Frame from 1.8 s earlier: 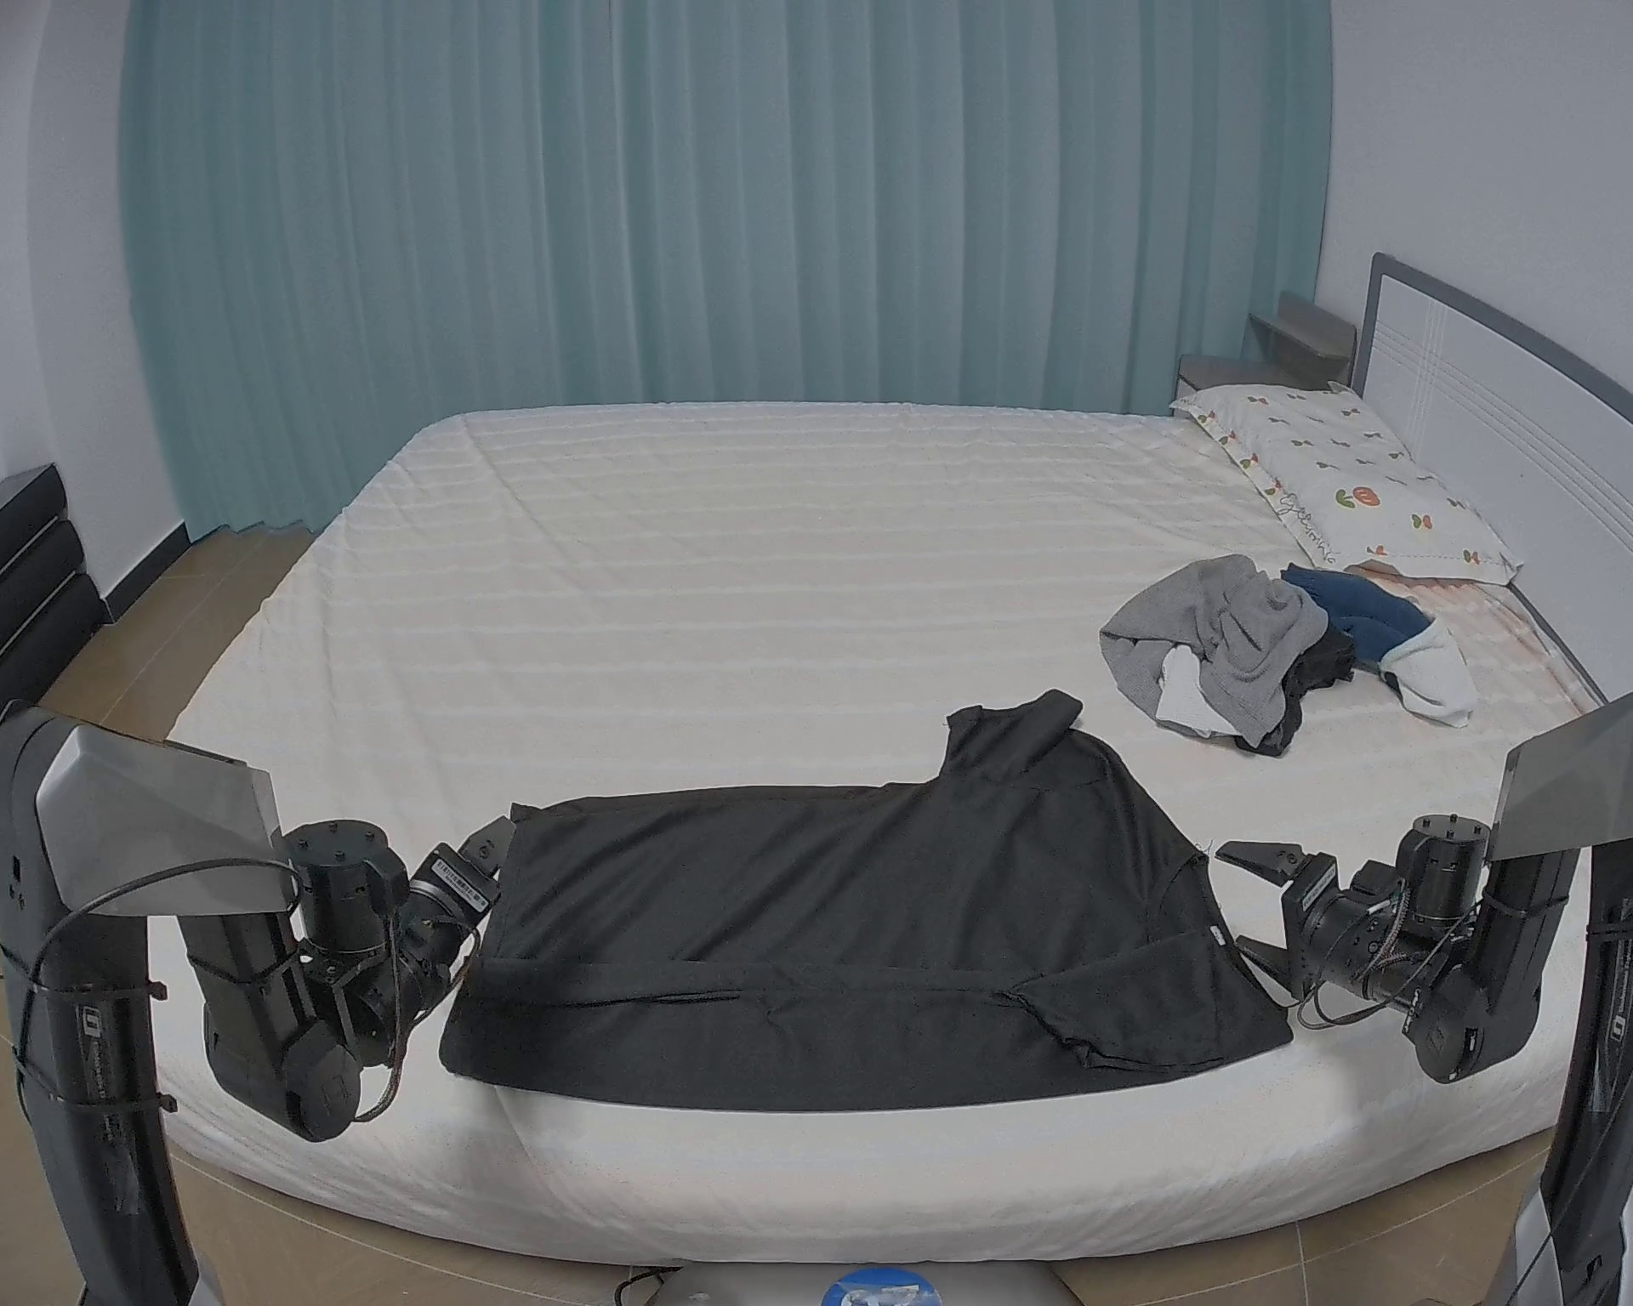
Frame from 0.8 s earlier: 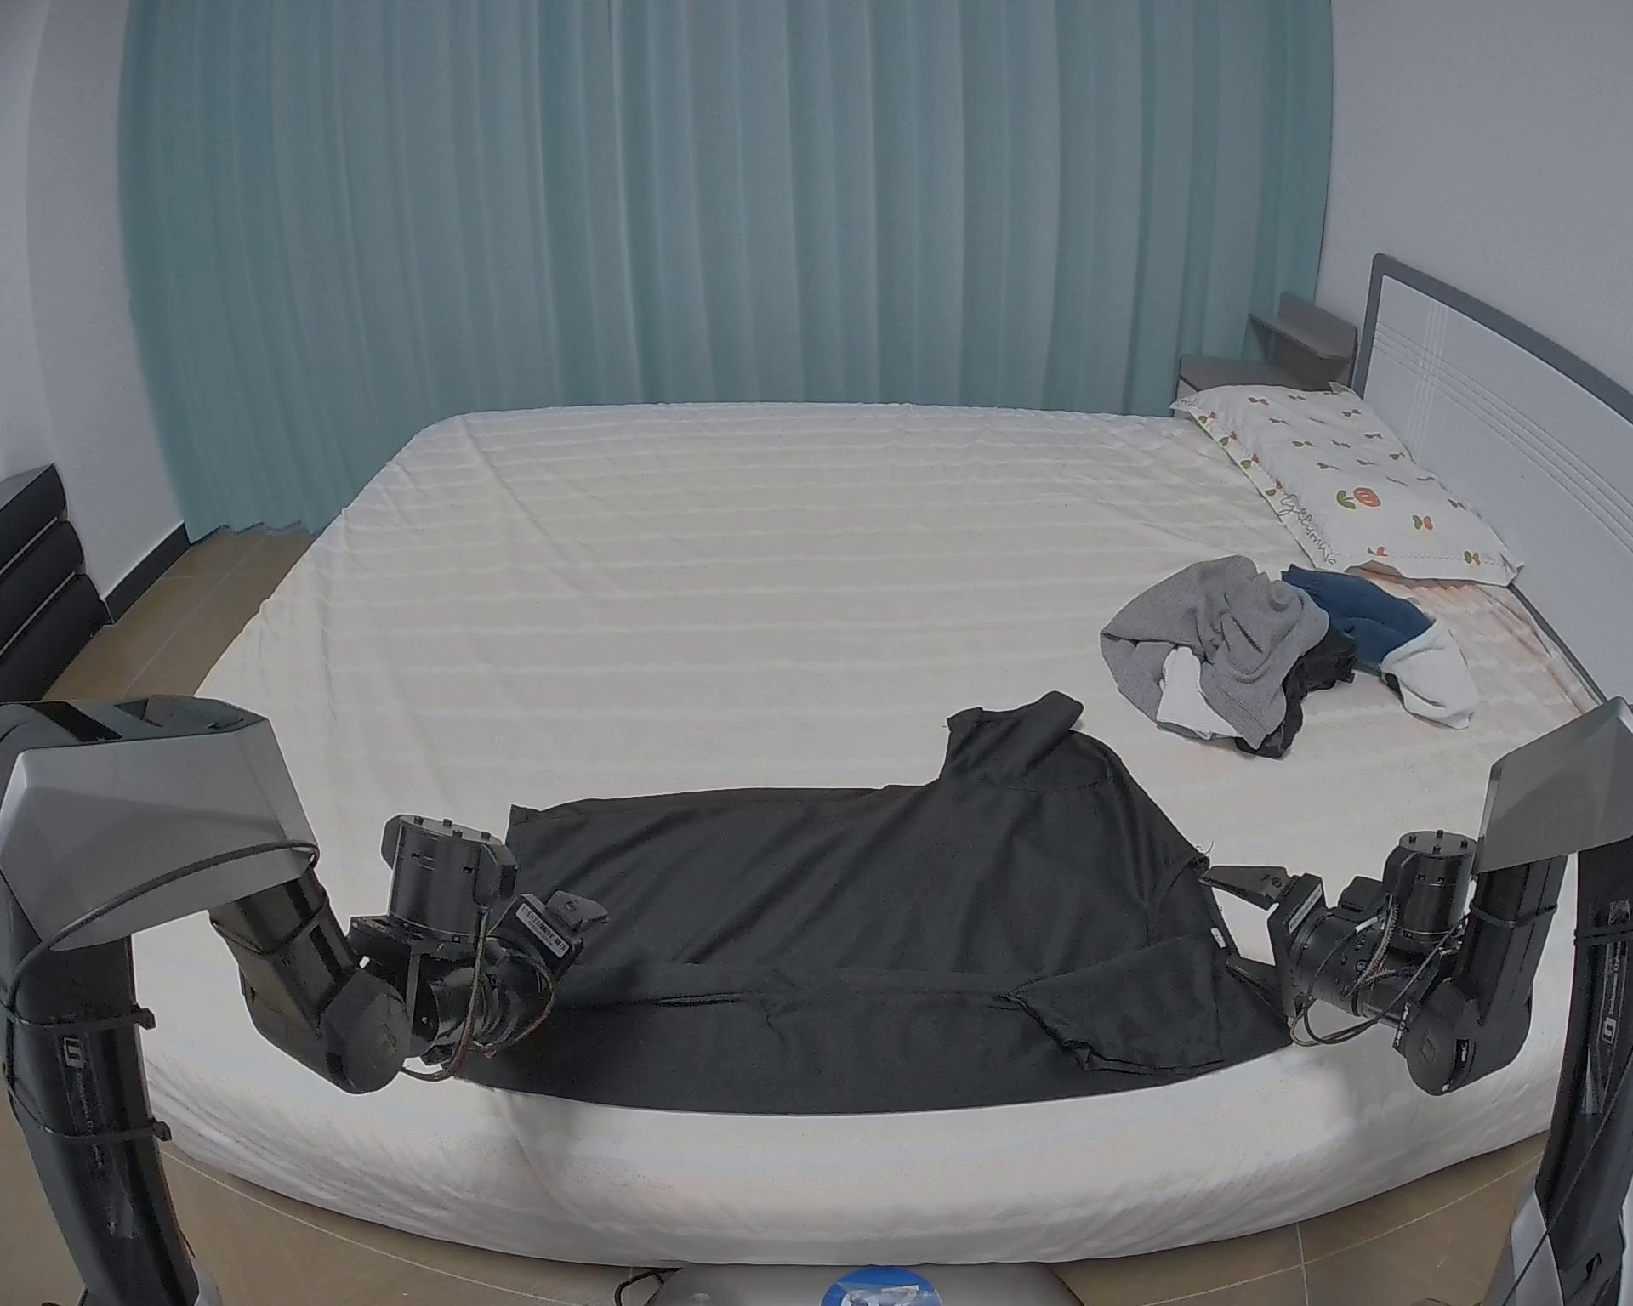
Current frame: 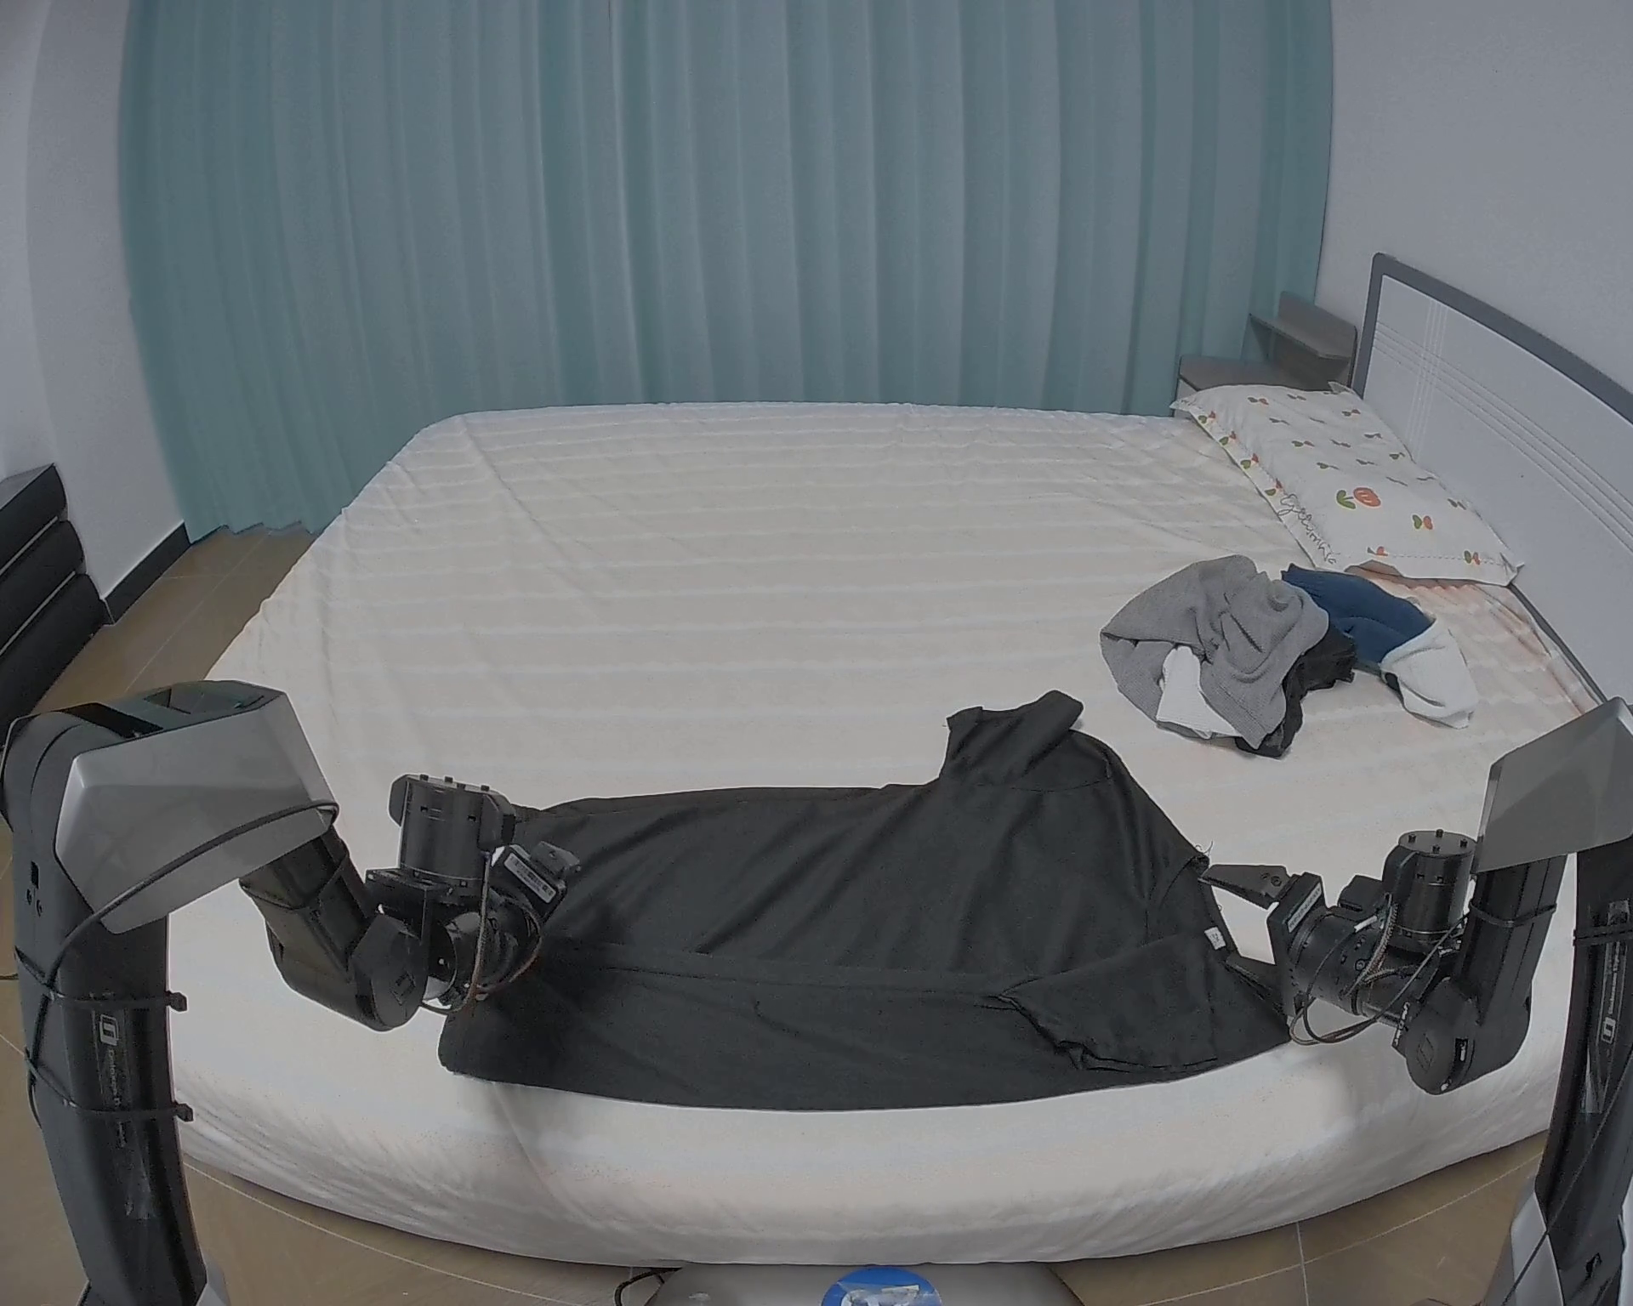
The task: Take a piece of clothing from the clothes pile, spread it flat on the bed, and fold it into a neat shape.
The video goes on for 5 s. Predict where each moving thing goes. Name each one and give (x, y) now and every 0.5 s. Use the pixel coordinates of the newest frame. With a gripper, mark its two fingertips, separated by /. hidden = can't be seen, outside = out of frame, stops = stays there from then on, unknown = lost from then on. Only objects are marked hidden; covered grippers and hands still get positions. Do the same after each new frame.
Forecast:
black T-shirt: (883, 936) (880, 927) (878, 917) (875, 908) (874, 899) (873, 890) (873, 883) (871, 889) (863, 910) (856, 930) (855, 934)
robot's left gripper: (506, 949)/(570, 863) (476, 929)/(523, 834) (469, 987)/(528, 895) (462, 1031)/(529, 947) (472, 1025)/(546, 950) (487, 995)/(497, 985) (480, 999)/(485, 994) (471, 1003)/(477, 998) (444, 1031)/(451, 1028) (410, 1069)/(468, 1051) (377, 1043)/(469, 1005)
robot's right gripper: (1212, 865)/(1234, 948) (1213, 866)/(1234, 948) (1219, 868)/(1241, 952) (1217, 879)/(1244, 962) (1200, 890)/(1232, 969) (1181, 921)/(1223, 995) (1166, 945)/(1222, 1011) (1218, 980)/(1222, 984) (1251, 997)/(1255, 999) (1239, 1038)/(1269, 1048) (1241, 958)/(1320, 993)

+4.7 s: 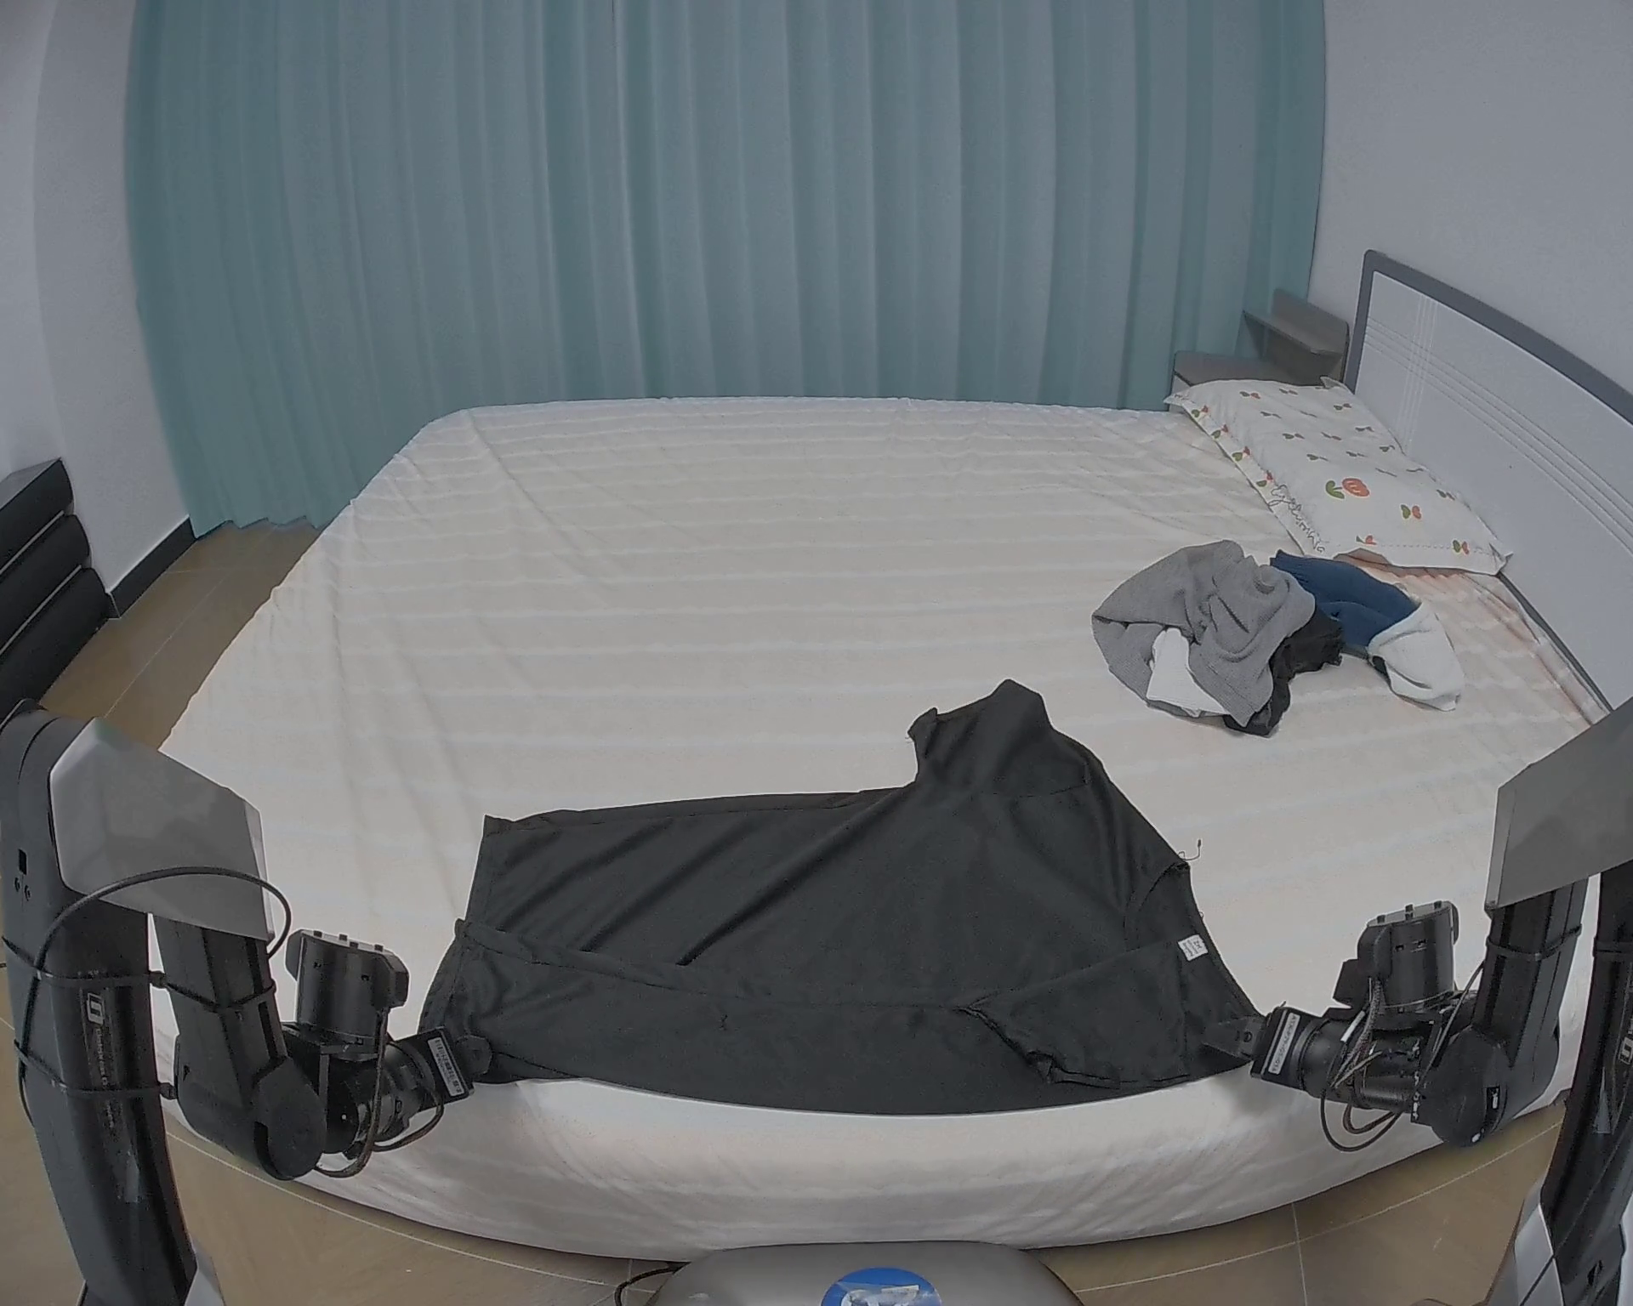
black T-shirt: (855, 934) (855, 934) (855, 934) (855, 934) (855, 934) (855, 934) (855, 934) (855, 954) (855, 967) stops
robot's left gripper: (384, 1075)/(482, 1046) (371, 1009)/(455, 962) (418, 951)/(481, 878) (444, 953)/(498, 896) (442, 957)/(446, 953) (432, 962)/(437, 958) (387, 950)/(458, 886) (375, 931)/(441, 863) (382, 919)/(441, 844) (437, 867)/(496, 793) (464, 835)/(534, 779)
robot's right gripper: (1216, 1022)/(1296, 1049) (1247, 929)/(1322, 969) (1234, 899)/(1298, 953) (1213, 895)/(1276, 947) (1206, 912)/(1270, 963) (1205, 912)/(1270, 963) (1204, 915)/(1266, 969) (1201, 913)/(1263, 967) (1199, 916)/(1260, 971) (1198, 901)/(1245, 968) (1192, 919)/(1230, 990)

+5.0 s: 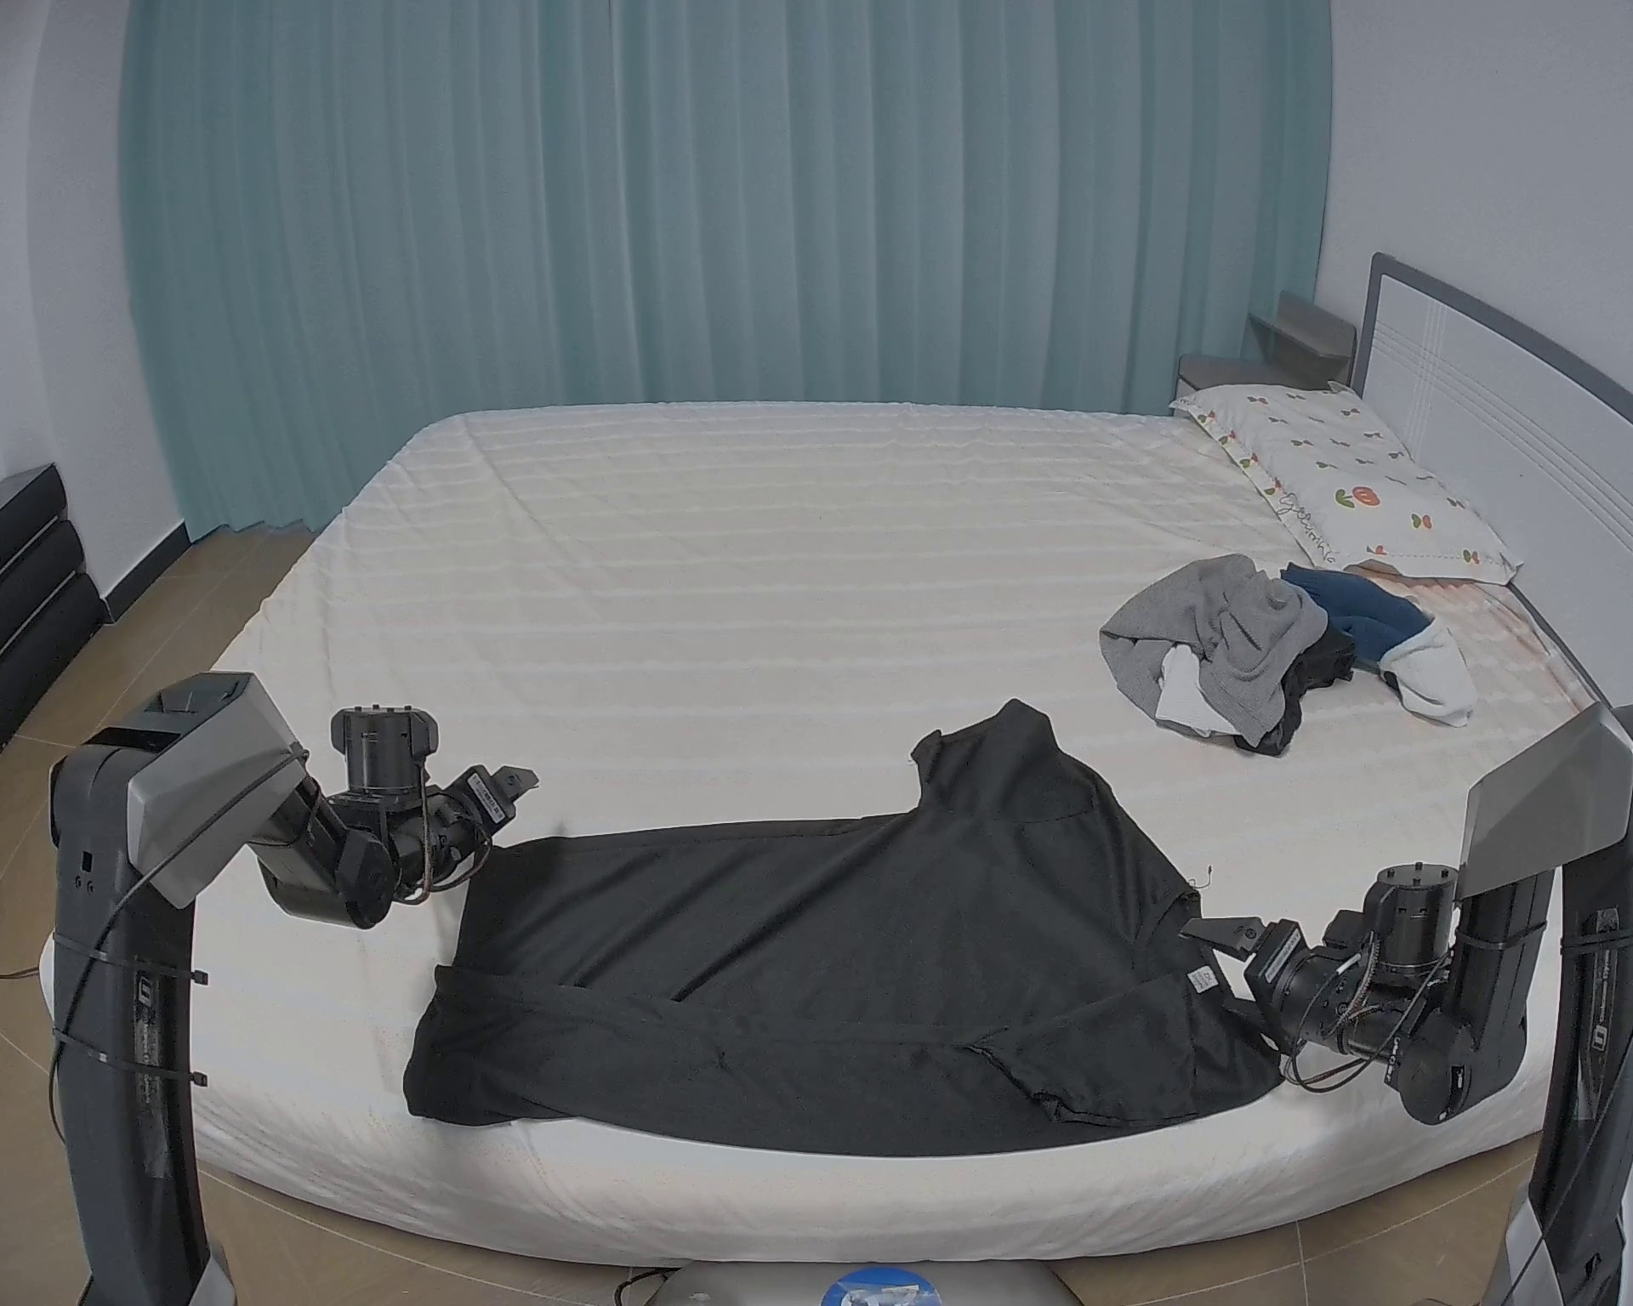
robot's left gripper: (464, 835)/(534, 779) (478, 860)/(539, 813) (481, 802)/(485, 799) (458, 799)/(461, 796) (453, 799)/(456, 794) (450, 800)/(453, 796) (449, 806)/(452, 801) (450, 807)/(453, 803) (448, 803)/(451, 798) (441, 788)/(444, 784) (437, 783)/(440, 779)
robot's right gripper: (1192, 919)/(1230, 990) (1188, 925)/(1227, 996) (1188, 927)/(1227, 997) (1187, 927)/(1226, 997) (1183, 877)/(1225, 945) (1137, 781)/(1199, 838) (1071, 725)/(1145, 766) (1081, 760)/(1106, 773) (1117, 739)/(1121, 742) (1135, 714)/(1139, 717) (1153, 726)/(1157, 729)

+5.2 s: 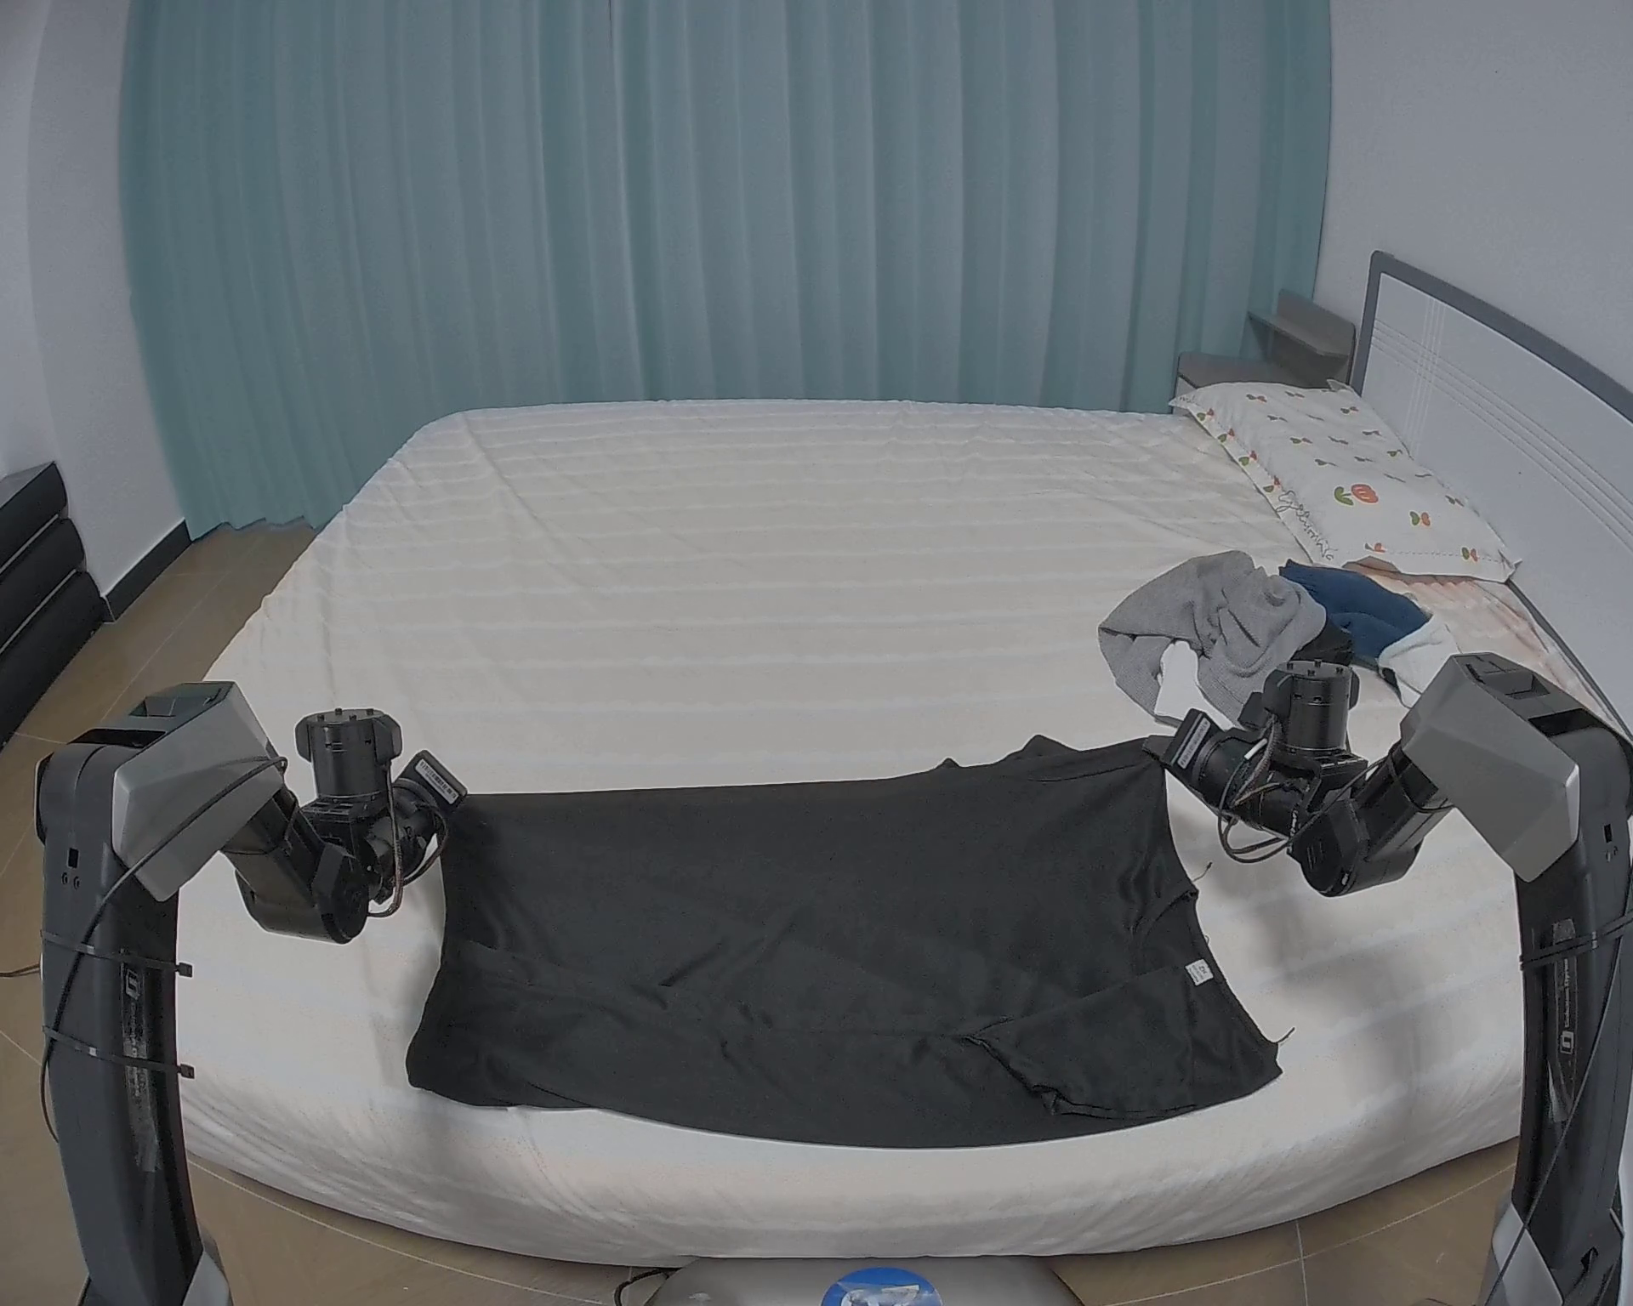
black T-shirt: (845, 944) (845, 957) (845, 941) (842, 956) (846, 988) (850, 1010) stops
robot's left gripper: (436, 792)/(439, 788) (426, 797)/(430, 794) (424, 788)/(428, 785) (421, 800)/(425, 797) (410, 845)/(415, 843) (412, 920)/(417, 918) (393, 977)/(450, 960) (367, 950)/(449, 911) (411, 921)/(475, 858) (418, 948)/(482, 882) (427, 965)/(493, 900)
robot's right gripper: (1160, 732)/(1163, 735) (1172, 761)/(1176, 764) (1165, 725)/(1169, 728) (1169, 754)/(1172, 757) (1192, 845)/(1196, 846) (1201, 928)/(1205, 928) (1181, 933)/(1226, 944) (1172, 839)/(1227, 891) (1166, 834)/(1213, 898) (1163, 851)/(1208, 916) (1162, 853)/(1206, 917)

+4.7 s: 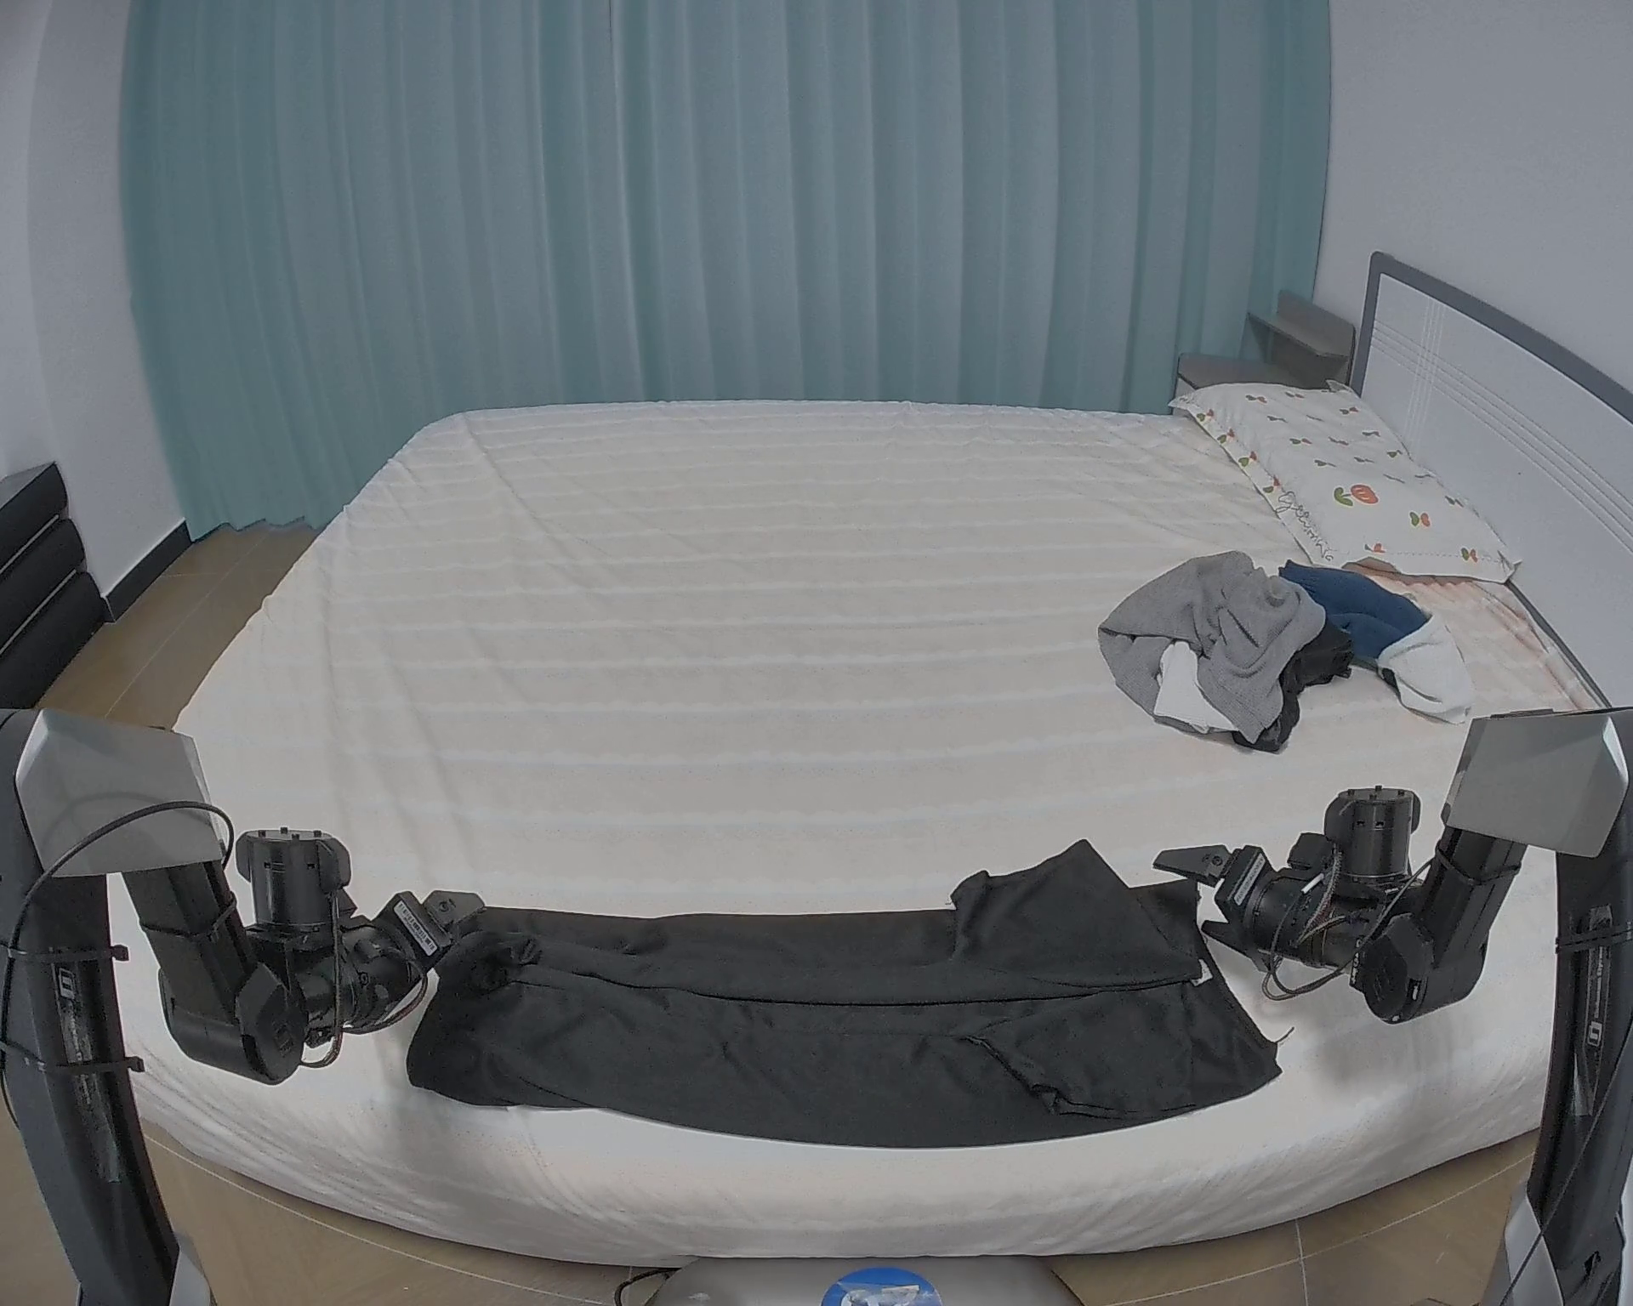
robot's left gripper: (416, 969)/(480, 902) (429, 968)/(496, 906) (435, 938)/(439, 935) (411, 915)/(415, 911) (405, 950)/(410, 947) (411, 955)/(416, 952) (413, 959)/(417, 956) (413, 959)/(418, 956) (407, 910)/(411, 907) (399, 899)/(403, 895) (404, 973)/(409, 971)
robot's right gripper: (1164, 849)/(1208, 914) (1162, 855)/(1206, 918) (1162, 855)/(1206, 918) (1163, 854)/(1207, 918) (1166, 852)/(1211, 918) (1148, 877)/(1203, 947) (1141, 906)/(1205, 971) (1144, 909)/(1189, 953) (1180, 863)/(1183, 868) (1200, 876)/(1204, 880) (1197, 949)/(1201, 952)

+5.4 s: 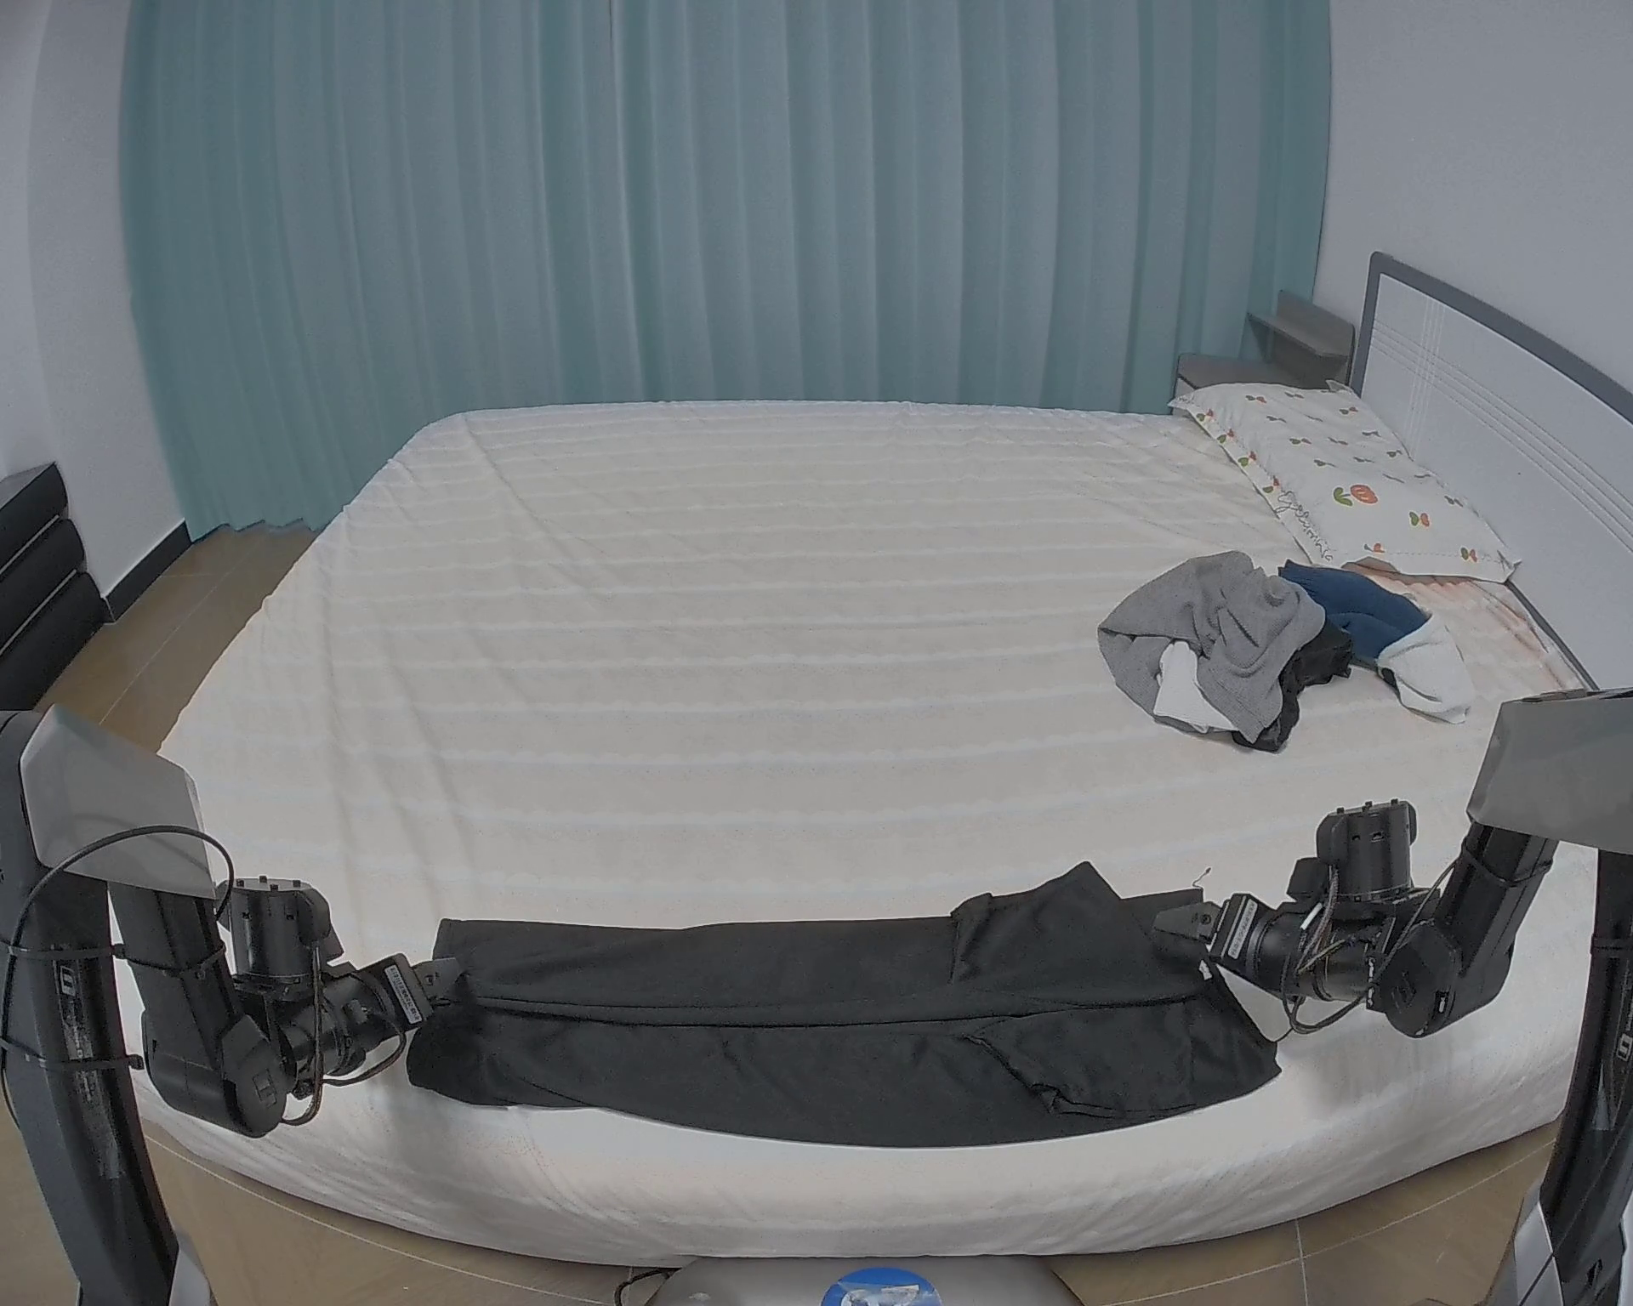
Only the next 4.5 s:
black T-shirt: (850, 1020) (850, 1020) (850, 1020) (850, 1020) (848, 1022) (847, 1023) (847, 1023) (847, 1016) (847, 998) (847, 982)
robot's left gripper: (375, 997)/(452, 965) (372, 969)/(443, 915) (385, 964)/(452, 906) (385, 970)/(452, 913) (383, 972)/(449, 915) (382, 965)/(447, 908) (393, 987)/(467, 938) (373, 1000)/(469, 983) (402, 1042)/(494, 1012) (432, 1036)/(508, 981)
robot's right gripper: (1165, 911)/(1236, 952) (1130, 840)/(1191, 896) (1109, 902)/(1151, 934) (1150, 936)/(1153, 938) (1173, 963)/(1176, 965) (1154, 944)/(1207, 970) (1176, 881)/(1232, 935) (1179, 882)/(1232, 938) (1173, 887)/(1226, 944) (1170, 891)/(1223, 948)

